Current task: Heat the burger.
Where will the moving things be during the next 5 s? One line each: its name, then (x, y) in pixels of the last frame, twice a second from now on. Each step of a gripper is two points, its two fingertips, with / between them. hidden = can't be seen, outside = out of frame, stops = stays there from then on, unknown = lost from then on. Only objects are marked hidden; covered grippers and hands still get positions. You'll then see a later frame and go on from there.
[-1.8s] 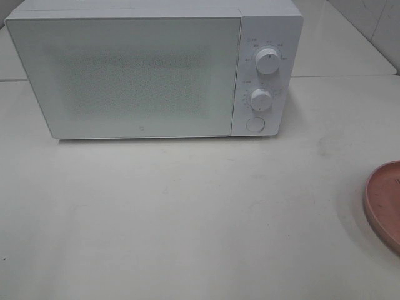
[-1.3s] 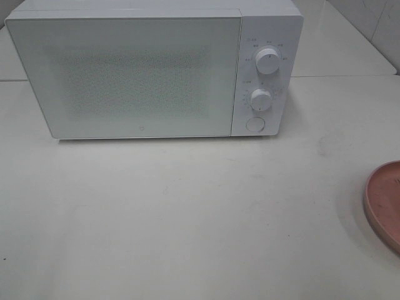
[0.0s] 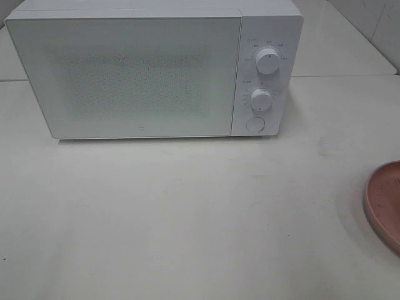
black robot gripper: outside outside (365, 76)/(369, 76) (341, 88)/(345, 88) (304, 100)/(308, 100) (273, 130)/(277, 130) (271, 129)/(275, 129) (285, 129)/(287, 127) (287, 143)/(287, 140) (276, 145)/(276, 142) (263, 137)/(263, 134)

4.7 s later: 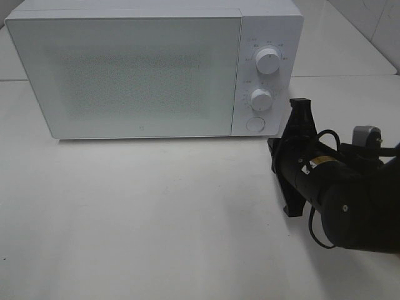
white microwave door: (132, 77) (132, 77) (132, 77) (132, 77) (132, 77) (125, 97) (93, 128) (76, 145) (71, 149) stops
black robot gripper: (269, 142)/(269, 139) (259, 134)/(259, 131) (251, 127)/(251, 124) (254, 125)/(254, 122) (253, 124)/(253, 121) (251, 122)/(251, 120) (252, 121)/(252, 119) (252, 121)/(252, 119) (248, 134)/(248, 132) (249, 168)/(252, 168) (286, 209)/(289, 208)

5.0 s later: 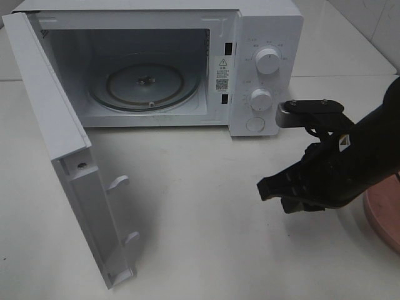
pink plate: (399, 210) (399, 210) (399, 210) (399, 210) (399, 210) (399, 210) (399, 210) (399, 209) (399, 209) (399, 195) (399, 185)
black robot gripper: (286, 209)/(289, 208) (310, 211)/(319, 208) (326, 214)/(343, 206) (341, 216)/(366, 205) (356, 219)/(389, 204) (348, 226)/(389, 207) (357, 230)/(388, 213) (369, 233)/(388, 220) (376, 235)/(386, 225) (387, 229)/(394, 218) (386, 227)/(392, 217)

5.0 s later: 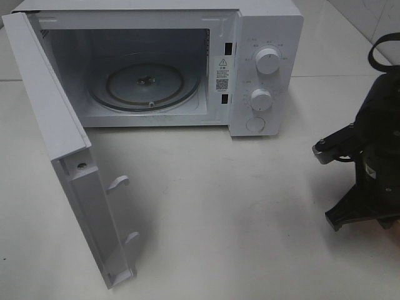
pink plate: (399, 185) (399, 190) (397, 202) (385, 197) (365, 167) (344, 141) (299, 141) (271, 142) (254, 143) (237, 142) (217, 144)
burger: hidden hidden hidden hidden (364, 132) (338, 105) (282, 105) (248, 107) (229, 109) (211, 110) (191, 116)
black robot gripper: (386, 227)/(392, 217) (372, 235)/(379, 224) (357, 249)/(363, 238) (352, 247)/(356, 235) (356, 220)/(359, 208) (358, 191)/(359, 179) (330, 188)/(332, 175) (312, 185)/(314, 172) (302, 182)/(303, 169) (288, 175)/(290, 163) (271, 174)/(273, 162)

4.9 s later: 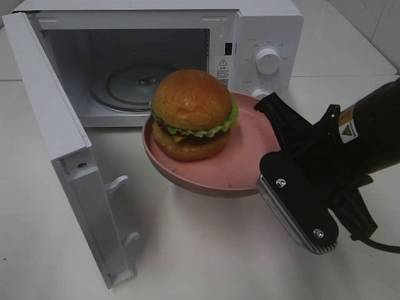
pink plate: (219, 144) (208, 146) (181, 134) (163, 121) (152, 108) (147, 96) (146, 87) (145, 83) stops
burger: (193, 115) (183, 120) (162, 111) (148, 100) (139, 87) (136, 74) (135, 64) (132, 62) stops
black robot gripper: (274, 174)/(276, 162) (258, 174)/(260, 163) (225, 158)/(227, 148) (199, 143)/(201, 134) (182, 128)/(184, 119) (173, 115)/(175, 107) (169, 106)/(171, 97) (164, 102)/(166, 94) (160, 105)/(161, 89) (159, 117)/(158, 83) (166, 129)/(164, 82)

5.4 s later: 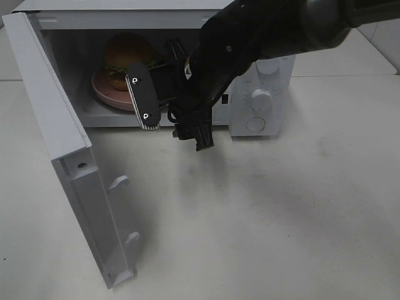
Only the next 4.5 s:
black robot gripper: (176, 134)/(174, 84) (200, 137)/(198, 84) (229, 147)/(231, 87) (272, 158)/(294, 103) (338, 175)/(369, 133) outside outside outside outside outside

